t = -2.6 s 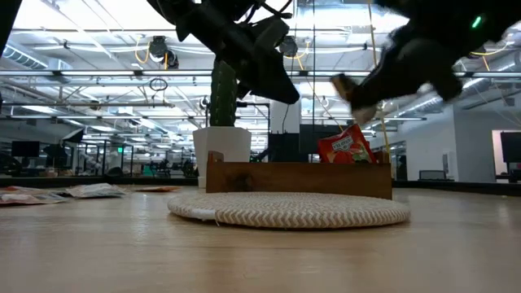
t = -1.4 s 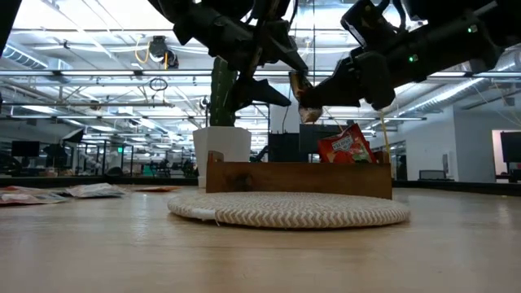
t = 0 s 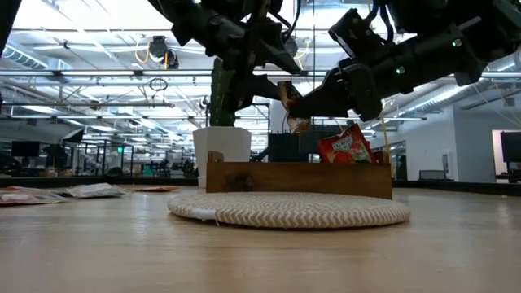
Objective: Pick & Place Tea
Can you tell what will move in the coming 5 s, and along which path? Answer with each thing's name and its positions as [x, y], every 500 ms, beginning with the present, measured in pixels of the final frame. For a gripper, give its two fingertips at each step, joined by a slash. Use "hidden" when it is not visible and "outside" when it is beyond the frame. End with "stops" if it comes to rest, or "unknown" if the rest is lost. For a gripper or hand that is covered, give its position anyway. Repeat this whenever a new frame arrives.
brown tea packet: [294, 107] [280, 116] [265, 125] [251, 133] [266, 129] [281, 124] [287, 135] [291, 146] [291, 156] [290, 166] [290, 168]
red tea packet: [347, 153] [347, 153] [347, 153] [347, 153] [347, 153] [347, 153] [347, 153] [346, 153] [342, 153] [339, 154] [335, 154]
robot's left gripper: [290, 98]/[299, 73] [286, 101]/[291, 89] [262, 112]/[262, 111] [239, 119]/[239, 119] [262, 90]/[262, 90] [263, 116]/[263, 116] [279, 126]/[279, 126] [275, 142]/[275, 142] [280, 147]/[280, 147] [279, 161]/[279, 161] [277, 162]/[277, 162]
robot's right gripper: [284, 113]/[284, 113] [282, 111]/[282, 111] [285, 115]/[286, 113] [289, 104]/[289, 103] [338, 80]/[336, 81] [364, 83]/[363, 84] [367, 88]/[366, 89] stops

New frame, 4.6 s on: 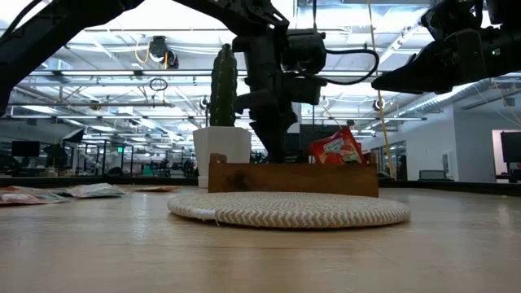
robot's left gripper: [278, 162]/[278, 162] [277, 162]/[277, 162] [281, 150]/[280, 153] [275, 144]/[273, 150] [286, 132]/[286, 133] [285, 152]/[285, 152] [284, 182]/[284, 182] [295, 180]/[295, 180] [291, 182]/[290, 183] [290, 188]/[290, 189] [296, 177]/[295, 178]

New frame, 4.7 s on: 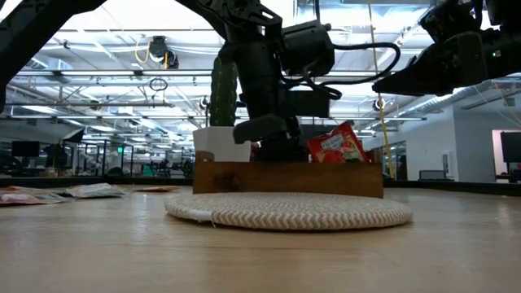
robot's left gripper: [291, 188]/[291, 188] [303, 160]/[303, 161] [299, 127]/[299, 127] outside [251, 6]/[251, 2] stops
robot's right gripper: [368, 91]/[367, 92] [368, 91]/[367, 92] [368, 91]/[367, 92] [371, 81]/[370, 83] [378, 60]/[376, 64] [379, 59]/[377, 63] [379, 59]/[377, 64] [398, 49]/[390, 54] [459, 49]/[454, 50] outside outside

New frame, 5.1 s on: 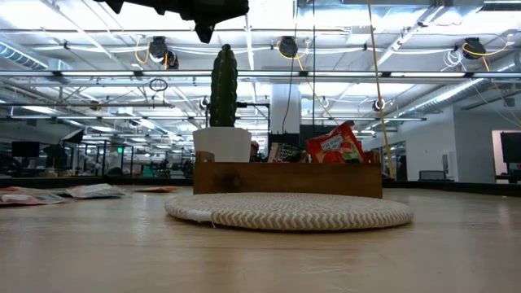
tan tea packet: hidden hidden hidden [481, 203] [484, 203] [486, 203] [492, 203] [497, 203] [492, 203] [471, 202] [448, 201]
dark red tea packet: hidden hidden [514, 228] [501, 230] stops
robot's right gripper: outside outside outside [460, 225]/[460, 225] [443, 148]/[434, 151] [459, 188]/[446, 179] [518, 210]/[504, 195] outside/[516, 164] [503, 188]/[517, 187] [494, 231]/outside [449, 196]/[468, 210]

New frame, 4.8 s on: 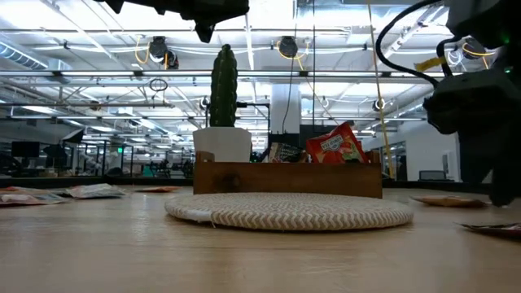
tan tea packet: [450, 201] [444, 201] [444, 201] [435, 200] [425, 198] [416, 197] [414, 197] [413, 197] [412, 197] [412, 196] [407, 180]
robot's right gripper: [462, 211]/[486, 223] [402, 175]/[417, 190] [385, 163]/[396, 191] [441, 187]/[459, 220] [433, 200]/[459, 225] [439, 206]/[456, 218] [436, 201]/[436, 205] [421, 149]/[422, 146] [407, 197]/[423, 199] [427, 220]/[444, 221] [434, 221]/[442, 222]

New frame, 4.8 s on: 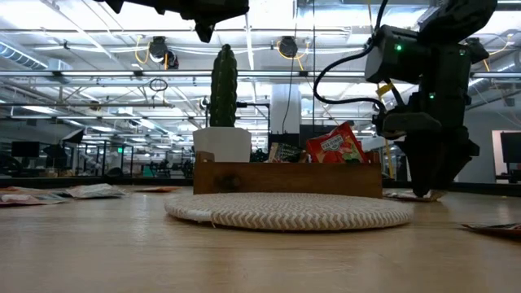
tan tea packet: [412, 195] [399, 156] [385, 118] [339, 90] [303, 77] [293, 82] [283, 86] [282, 90] [281, 92] [269, 99] [269, 108]
robot's left gripper: [250, 8]/[250, 4] [250, 8]/[250, 4] [250, 8]/[250, 4] [250, 8]/[250, 4] outside [251, 0]/outside [264, 61]/[268, 39] [276, 86]/[286, 66] [273, 89]/[283, 70] [272, 92]/[272, 91] [264, 87]/[264, 87]
robot's right gripper: [431, 221]/[443, 221] [432, 216]/[437, 216] [400, 145]/[401, 147] [320, 85]/[321, 86] [296, 98]/[297, 98] [286, 102]/[287, 103] [283, 107]/[285, 107] [281, 114]/[282, 114] [281, 110]/[282, 111] [280, 112]/[283, 113] [295, 81]/[299, 83]

